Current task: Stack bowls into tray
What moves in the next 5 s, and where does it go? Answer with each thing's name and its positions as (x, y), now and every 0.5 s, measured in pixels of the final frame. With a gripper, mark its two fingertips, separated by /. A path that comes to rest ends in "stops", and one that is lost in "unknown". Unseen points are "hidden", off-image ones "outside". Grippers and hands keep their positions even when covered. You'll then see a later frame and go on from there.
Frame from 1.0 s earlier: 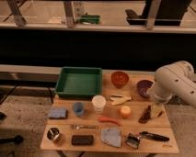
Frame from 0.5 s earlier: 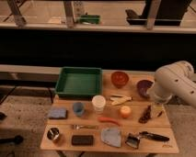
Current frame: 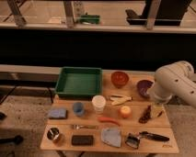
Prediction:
robot's right gripper: (153, 115)/(148, 93) (153, 115)/(148, 93) (153, 115)/(147, 92) (146, 109)/(141, 87) (140, 105)/(136, 85) (137, 103)/(132, 83) (134, 101)/(129, 82) (133, 100)/(129, 82) (133, 98)/(129, 81) (133, 97)/(130, 79) (133, 96)/(131, 79)

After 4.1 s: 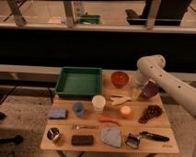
robot's right gripper: (133, 98)/(129, 80) (133, 96)/(130, 79) (134, 96)/(132, 79) (136, 95)/(135, 78) (139, 95)/(137, 78) (141, 97)/(140, 80) (142, 96)/(141, 82) (143, 91)/(142, 87) (140, 86)/(140, 85) (142, 85)/(142, 84) (134, 83)/(134, 82)

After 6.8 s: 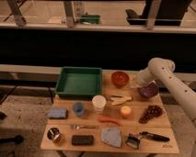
red bowl: (120, 79) (120, 79) (120, 79) (120, 79) (120, 79) (120, 79) (119, 79) (118, 79) (117, 79) (115, 80) (113, 80)
robot's right gripper: (133, 92)/(129, 77) (132, 94)/(127, 76) (131, 93)/(125, 75) (127, 92)/(121, 75) (123, 92)/(116, 76) (122, 91)/(115, 75) (122, 89)/(115, 74) (120, 86)/(116, 77) (118, 83)/(117, 82) (116, 81)/(116, 79) (113, 81)/(112, 79)

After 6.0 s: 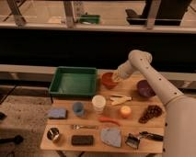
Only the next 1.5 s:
robot's right gripper: (114, 83)/(111, 77) (115, 79)/(113, 77) (115, 85)/(108, 75) (117, 88)/(107, 74)

